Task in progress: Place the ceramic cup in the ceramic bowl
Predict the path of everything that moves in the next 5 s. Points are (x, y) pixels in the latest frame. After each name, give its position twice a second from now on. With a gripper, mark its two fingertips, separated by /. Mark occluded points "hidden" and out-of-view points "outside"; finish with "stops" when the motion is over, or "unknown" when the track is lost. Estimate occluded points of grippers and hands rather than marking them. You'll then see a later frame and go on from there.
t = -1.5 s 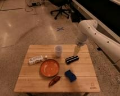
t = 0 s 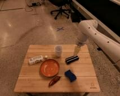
translucent plastic cup: (58, 51) (58, 51) (58, 51) (58, 51) (58, 51) (58, 51) (58, 52) (57, 53) (55, 51) (53, 56) (51, 60)
robot's right gripper: (76, 46)/(75, 56) (76, 46)/(75, 56) (74, 45)/(74, 55) (64, 45)/(66, 55) (58, 47)/(60, 56) (56, 49)/(59, 58) (57, 53)/(58, 57) (57, 53)/(57, 53) (56, 50)/(56, 51) (56, 56)/(56, 57) (52, 58)/(54, 63)

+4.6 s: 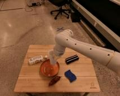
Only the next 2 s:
translucent plastic cup: (53, 57) (50, 60) (49, 63) (49, 64) (49, 65)
robot's right gripper: (55, 57)/(55, 58) (51, 58)/(54, 64) (48, 59)/(55, 70) (48, 60)/(55, 71) (49, 58)/(56, 69)

